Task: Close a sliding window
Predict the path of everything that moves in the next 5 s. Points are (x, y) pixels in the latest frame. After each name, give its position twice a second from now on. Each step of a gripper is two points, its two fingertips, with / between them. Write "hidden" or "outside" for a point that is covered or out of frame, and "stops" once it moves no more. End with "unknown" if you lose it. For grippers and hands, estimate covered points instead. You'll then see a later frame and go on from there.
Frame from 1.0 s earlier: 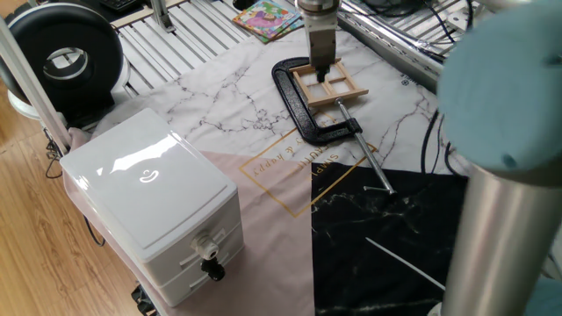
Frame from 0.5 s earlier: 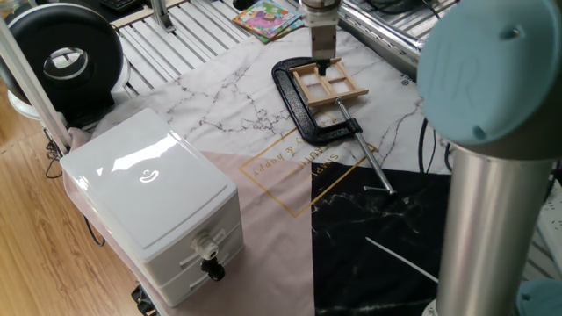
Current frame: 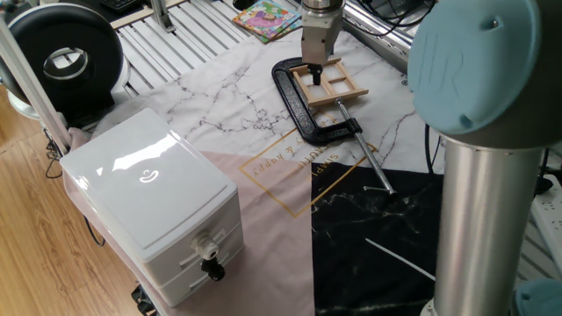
gripper: (326, 66)/(327, 64) (322, 75)/(326, 59) (321, 67)/(323, 48) (319, 66)/(319, 48) (313, 70)/(312, 53) (312, 74)/(308, 53) (313, 79)/(305, 55) stops

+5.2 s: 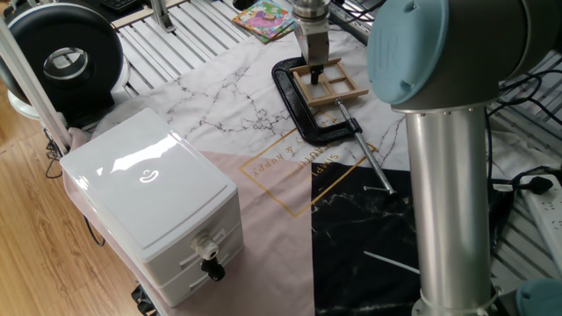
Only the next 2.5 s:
gripper: (315, 79)/(305, 54) (314, 74)/(306, 53) (311, 67)/(303, 43) (309, 60)/(300, 35) (310, 61)/(303, 36) (308, 56)/(303, 33)

